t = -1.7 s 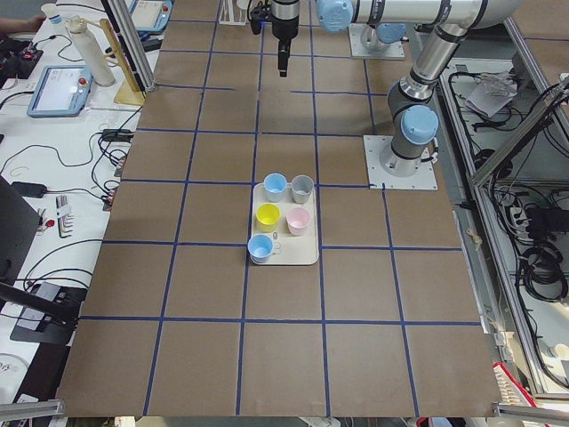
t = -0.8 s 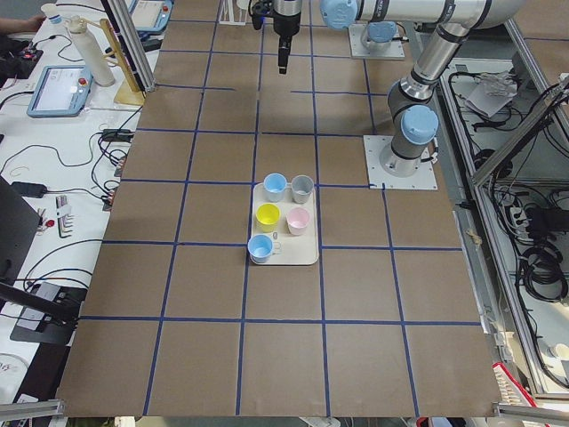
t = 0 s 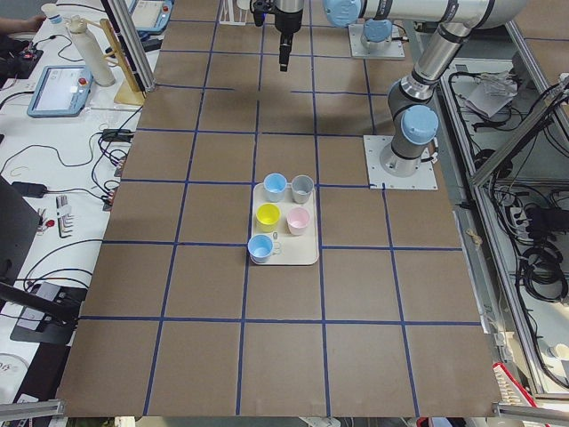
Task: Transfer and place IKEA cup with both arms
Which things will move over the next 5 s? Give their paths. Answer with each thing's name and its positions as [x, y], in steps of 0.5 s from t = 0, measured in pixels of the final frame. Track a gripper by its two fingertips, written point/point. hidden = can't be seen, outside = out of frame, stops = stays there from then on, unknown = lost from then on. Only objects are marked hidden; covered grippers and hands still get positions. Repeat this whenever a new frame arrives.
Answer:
robot's left gripper: [283, 72]/[286, 54] [283, 73]/[285, 54] [286, 73]/[289, 55] [285, 75]/[288, 56] [284, 77]/[287, 59] [280, 71]/[283, 49] [279, 52]/[282, 27] [274, 39]/[276, 10] [272, 34]/[272, 2] [270, 21]/outside [266, 4]/outside
robot's right gripper: outside outside [247, 1]/outside [247, 1]/outside outside outside outside outside outside outside outside

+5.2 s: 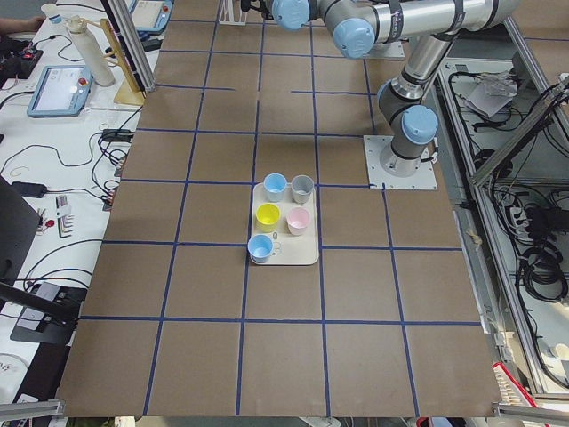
cream plastic cup: hidden hidden hidden hidden hidden hidden hidden [269, 0] [267, 34] [263, 81] [260, 128]
robot's left gripper: [263, 1]/outside outside outside outside outside outside outside outside [264, 25]/[264, 24] [266, 82]/[266, 81] [263, 118]/[263, 117]

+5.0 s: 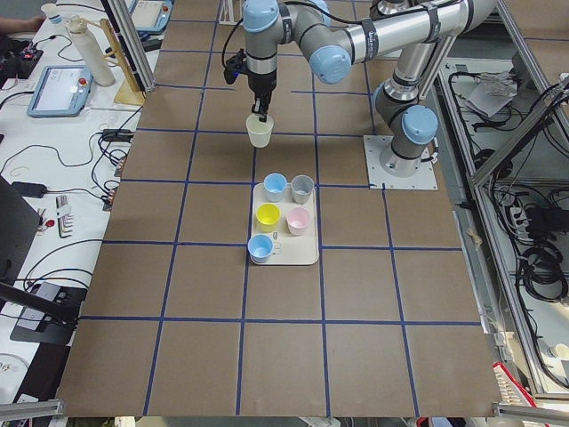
cream plastic cup: [260, 131] [273, 161] [286, 191] [290, 208] [294, 224] [298, 240] [298, 244] stops
robot's left gripper: [263, 119]/[263, 118] [274, 149]/[274, 148] [293, 185]/[293, 184] [302, 210]/[302, 209] [301, 221]/[301, 221] [302, 230]/[302, 229] [302, 233]/[302, 232] [300, 237]/[300, 237] [298, 239]/[298, 238] [298, 238]/[298, 237] [299, 243]/[303, 227]

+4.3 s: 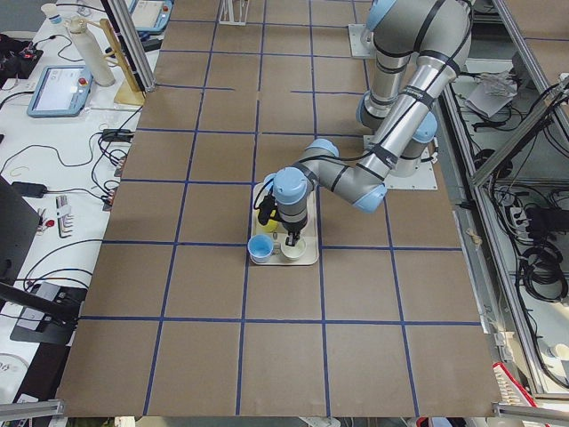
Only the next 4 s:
robot's left gripper: [297, 238]/[297, 237] [298, 243]/[301, 230] [302, 242]/[307, 224] [308, 229]/[313, 211] [307, 190]/[310, 173] [292, 133]/[293, 116] [285, 97]/[287, 77] [289, 75]/[290, 57] [288, 74]/[290, 56]

